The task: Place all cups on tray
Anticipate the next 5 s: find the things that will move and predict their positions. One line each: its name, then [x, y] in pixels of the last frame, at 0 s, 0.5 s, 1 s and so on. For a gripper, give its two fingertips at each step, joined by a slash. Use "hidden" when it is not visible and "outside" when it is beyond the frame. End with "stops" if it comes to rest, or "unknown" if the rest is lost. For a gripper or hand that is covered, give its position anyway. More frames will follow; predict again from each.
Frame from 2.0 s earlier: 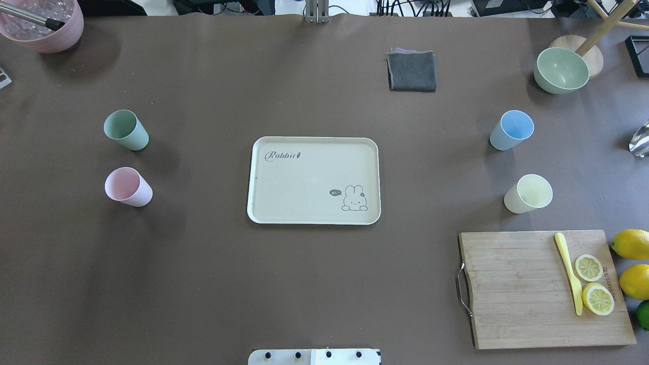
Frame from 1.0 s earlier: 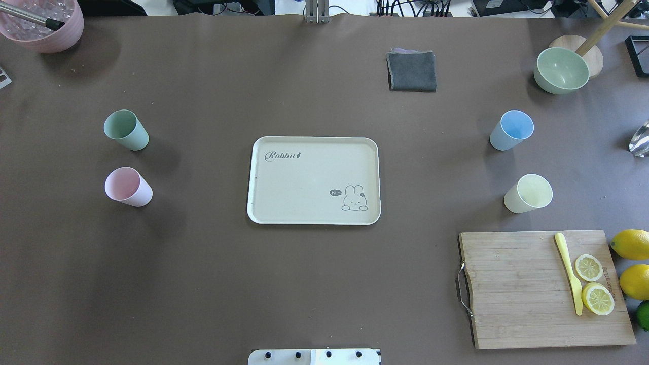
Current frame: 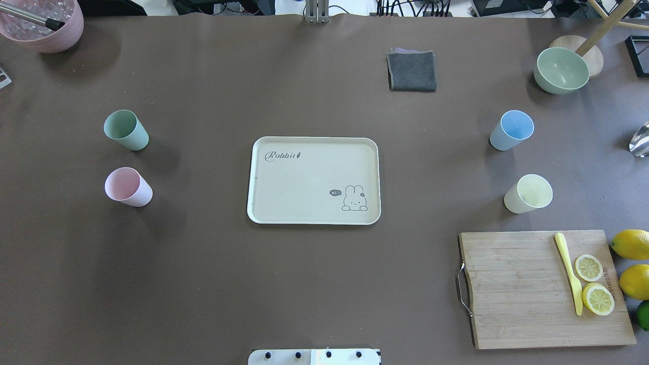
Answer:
pink cup: [129, 187] [129, 187] [129, 187] [129, 187] [129, 187] [129, 187] [145, 181] [199, 162] [255, 183] [266, 202] [266, 202]
robot's left gripper: outside outside outside/[19, 106] [45, 151]/[78, 148] [87, 176]/[118, 176] [108, 184]/[118, 185] [123, 180]/[124, 180] [184, 161]/[185, 161] [239, 182]/[240, 182] [250, 200]/[251, 200] [243, 193]/[257, 191]
robot's right gripper: outside outside [614, 130]/outside [576, 147]/[618, 148] stops

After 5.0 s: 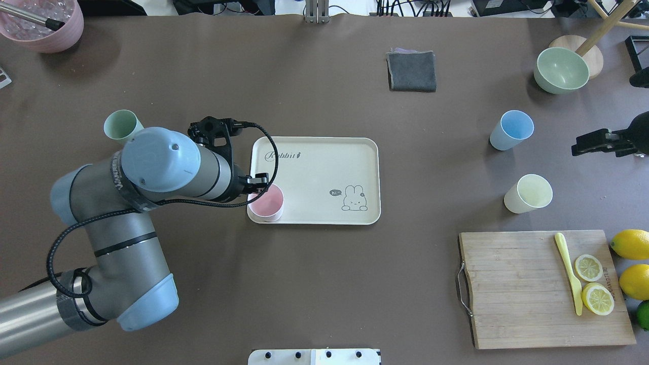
pale yellow cup: [528, 194] [528, 194] [528, 194] [528, 194] [487, 177] [419, 177] [369, 195] [355, 203] stops
robot's left gripper: [241, 191]/[257, 189] [191, 149]/[231, 148] [183, 140]/[223, 139] [181, 139]/[221, 138] [169, 131]/[210, 131] [125, 117]/[165, 120] [117, 114]/[158, 118] [117, 115]/[157, 118] [114, 117]/[155, 120] [84, 112]/[124, 120] [80, 109]/[117, 117]
robot's right gripper: [574, 151]/[615, 152] [552, 170]/[593, 171] [542, 194]/[576, 194] [540, 195]/[551, 195] [504, 174]/[505, 174] [425, 173]/[426, 173] [378, 205]/[379, 205] [365, 201]/[374, 203] [361, 175]/[398, 183] [414, 128]/[454, 133] [499, 96]/[539, 96]

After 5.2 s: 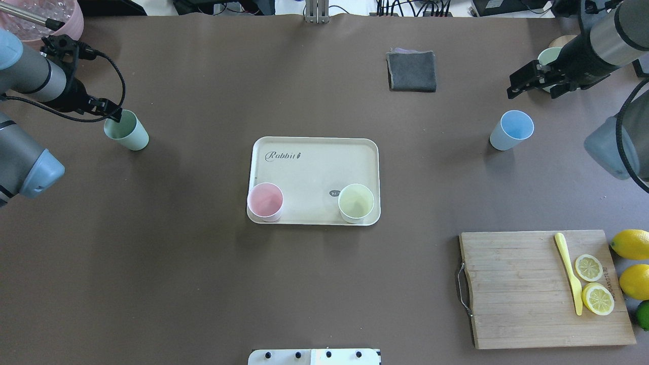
green cup: [126, 130] [127, 130] [141, 124] [183, 119] [235, 132] [261, 146] [269, 154] stops
blue cup: [512, 130] [512, 130] [512, 130] [512, 130] [512, 130] [512, 130] [512, 130] [512, 130] [512, 130] [501, 126] [459, 121]
robot's left gripper: [83, 110]/[118, 118] [102, 120]/[125, 126] [128, 126]/[129, 127] [166, 112]/[167, 113] [229, 134]/[230, 134] [253, 149]/[254, 149] [247, 149]/[263, 148] [204, 117]/[243, 116] [186, 109]/[225, 109] [182, 107]/[221, 107] [163, 94]/[202, 96]
robot's right gripper: [509, 95]/[549, 94] [515, 95]/[556, 94] [519, 99]/[560, 98] [537, 111]/[577, 107] [555, 115]/[593, 109] [558, 118]/[594, 112] [556, 118]/[592, 112] [542, 123]/[577, 119] [519, 129]/[542, 127] [516, 129]/[520, 128] [470, 121]/[471, 121]

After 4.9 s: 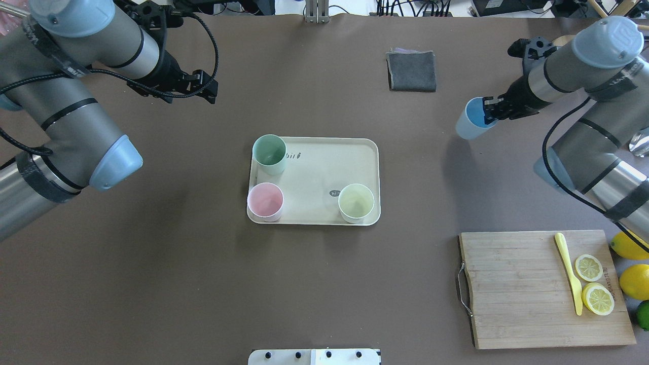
blue cup: [477, 118] [401, 133] [349, 149] stops
robot's left gripper: [172, 99]/[212, 100] [117, 81]/[156, 87] [102, 79]/[140, 86] [97, 79]/[135, 86] [3, 74]/[43, 84] outside outside outside outside outside outside
robot's right gripper: [487, 121]/[488, 121] [403, 129]/[404, 129] [358, 150]/[365, 152] [353, 132]/[385, 138] [450, 99]/[490, 100] [566, 104]/[605, 99] [640, 147]/outside outside outside outside outside

